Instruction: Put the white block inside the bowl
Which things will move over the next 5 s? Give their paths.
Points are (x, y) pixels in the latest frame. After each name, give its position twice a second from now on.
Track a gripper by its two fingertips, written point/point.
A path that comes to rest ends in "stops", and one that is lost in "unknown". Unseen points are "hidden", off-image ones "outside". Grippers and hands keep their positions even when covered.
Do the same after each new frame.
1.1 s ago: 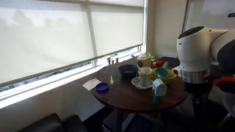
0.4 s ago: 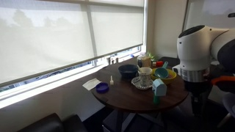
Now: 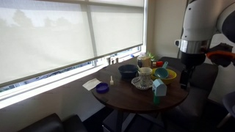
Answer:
gripper: (189, 79)/(184, 89) (179, 57)/(179, 65) (166, 47)/(164, 53) (155, 52)/(149, 56) (160, 51)/(153, 54) (164, 49)/(156, 52) (174, 52)/(168, 55) (171, 55)/(167, 57) (165, 52)/(162, 56) (157, 60)/(158, 63) (157, 60)/(157, 63)

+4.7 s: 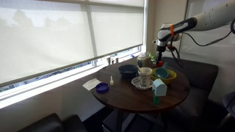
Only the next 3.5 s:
small white block: (154, 64) (154, 64) (154, 64) (154, 63) (153, 62) (144, 63) (134, 65) (129, 65)
gripper: (157, 61)/(158, 64) (156, 61)/(156, 64) (154, 64)/(153, 66) (154, 63)/(153, 64) (158, 62)/(159, 63) (155, 55)/(157, 56) (132, 53)/(134, 55) (128, 53)/(131, 58)

